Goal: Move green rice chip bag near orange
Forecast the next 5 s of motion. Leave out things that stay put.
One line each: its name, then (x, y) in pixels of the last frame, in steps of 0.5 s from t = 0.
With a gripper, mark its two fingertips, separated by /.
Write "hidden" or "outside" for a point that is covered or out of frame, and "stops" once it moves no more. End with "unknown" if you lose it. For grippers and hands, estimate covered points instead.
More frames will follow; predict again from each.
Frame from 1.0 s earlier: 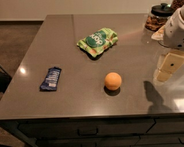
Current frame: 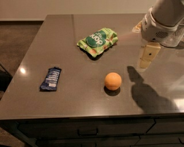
green rice chip bag: (98, 42) (98, 42) (98, 42) (98, 42) (98, 42) (98, 42) (98, 42) (97, 44) (97, 45) (98, 46) (99, 48)
robot gripper: (141, 70)/(133, 31) (131, 61)/(121, 26) (123, 56)/(112, 24) (117, 56)/(104, 26) (112, 55)/(99, 27) (107, 54)/(94, 28) (103, 53)/(92, 30) (98, 49)/(93, 36) (96, 46)/(93, 41) (97, 44)/(94, 41) (100, 44)/(97, 42)

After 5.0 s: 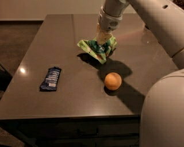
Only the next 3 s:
green rice chip bag: (99, 48) (103, 49) (106, 51) (109, 53) (112, 55) (111, 56) (110, 58)
robot gripper: (100, 44)/(97, 42) (105, 45)/(103, 42) (109, 46)/(106, 43) (111, 48)/(109, 45) (114, 50)/(112, 47) (116, 55)/(111, 41) (118, 61)/(109, 36)

